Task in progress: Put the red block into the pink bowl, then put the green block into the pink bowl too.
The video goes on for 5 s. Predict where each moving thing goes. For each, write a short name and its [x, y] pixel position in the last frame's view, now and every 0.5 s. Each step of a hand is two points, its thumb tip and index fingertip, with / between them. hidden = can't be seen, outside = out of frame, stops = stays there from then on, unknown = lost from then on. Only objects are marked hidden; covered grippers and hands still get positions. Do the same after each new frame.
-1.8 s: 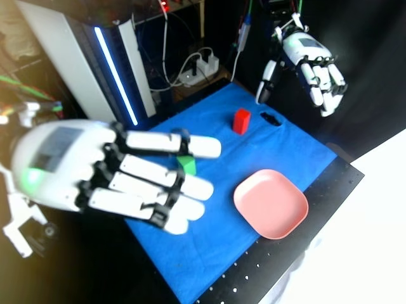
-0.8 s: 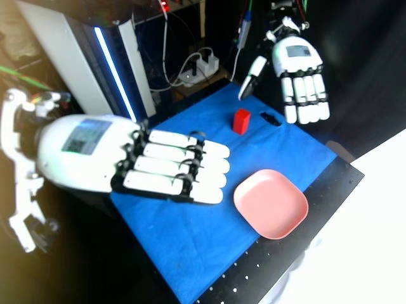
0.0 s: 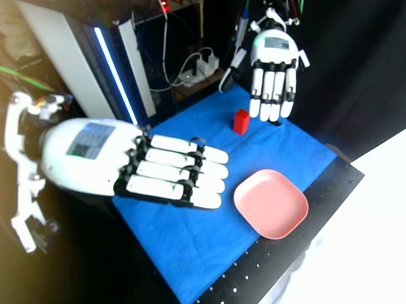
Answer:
red block: [241, 121] [241, 121] [241, 121] [242, 121] [244, 122] [260, 123] [278, 127] [289, 137] [291, 145] [286, 154] [280, 163]
left robot hand: [166, 147]/[228, 158] [167, 147]/[229, 158] [167, 147]/[229, 157] [167, 147]/[229, 157] [167, 147]/[229, 158] [170, 147]/[231, 158] [184, 145]/[240, 153] [199, 143]/[251, 145] [203, 141]/[255, 141] [200, 146]/[253, 148] [196, 151]/[251, 157]
right robot hand: [221, 91]/[253, 117] [220, 100]/[242, 130] [227, 106]/[241, 128] [234, 111]/[240, 126] [239, 114]/[241, 126] [254, 116]/[257, 128] [267, 118]/[274, 130] [277, 128]/[286, 142] [278, 136]/[288, 149] [274, 145]/[285, 159] [268, 155]/[282, 169]

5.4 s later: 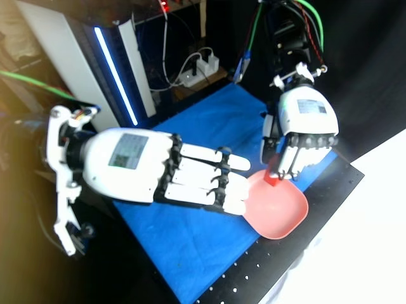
red block: [275, 170] [274, 179] [274, 187] [273, 192] stops
left robot hand: [192, 155]/[250, 165] [192, 149]/[248, 159] [192, 142]/[247, 153] [190, 136]/[242, 145] [186, 134]/[236, 138] [184, 137]/[229, 143] [179, 146]/[219, 152] [175, 154]/[206, 161] [176, 158]/[201, 162] [177, 160]/[199, 163] [178, 162]/[198, 163]
right robot hand: [264, 163]/[279, 177] [270, 161]/[284, 179] [275, 158]/[288, 181] [284, 155]/[293, 173] [291, 150]/[296, 158] [290, 147]/[295, 155] [289, 146]/[293, 154] stops

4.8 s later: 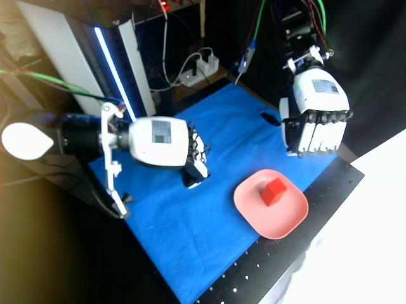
green block: hidden hidden hidden hidden [195, 174] [203, 179] [211, 199] [212, 205] hidden [268, 199] [267, 206]
left robot hand: [178, 161]/[198, 163] [178, 163]/[197, 163] [180, 168]/[198, 163] [182, 172]/[202, 167] [184, 175]/[206, 170] [190, 181]/[213, 175] [195, 200]/[223, 194] [202, 207]/[232, 200] [229, 206]/[258, 200] [253, 197]/[281, 195] [253, 205]/[281, 203]
right robot hand: [287, 146]/[290, 154] [287, 146]/[290, 154] [285, 148]/[287, 155] [283, 148]/[285, 156] [281, 149]/[282, 156] [270, 149]/[272, 156] [265, 146]/[266, 153] [255, 134]/[256, 141] [239, 120]/[238, 128] [226, 112]/[222, 122] [222, 112]/[217, 122]

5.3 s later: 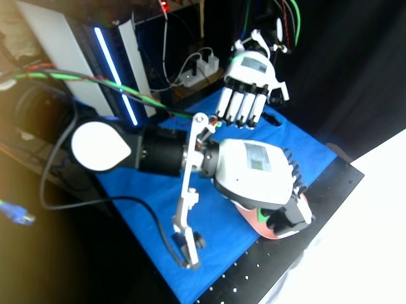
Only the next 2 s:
green block: [266, 210] [267, 210] [270, 211] [272, 212] [282, 211]
left robot hand: [253, 209]/[281, 207] [255, 211]/[282, 206] [254, 208]/[285, 206] [247, 202]/[291, 202] [240, 187]/[301, 184]
right robot hand: [220, 112]/[214, 122] [221, 112]/[215, 122] [221, 112]/[216, 122] [231, 111]/[229, 124] [255, 109]/[270, 121]

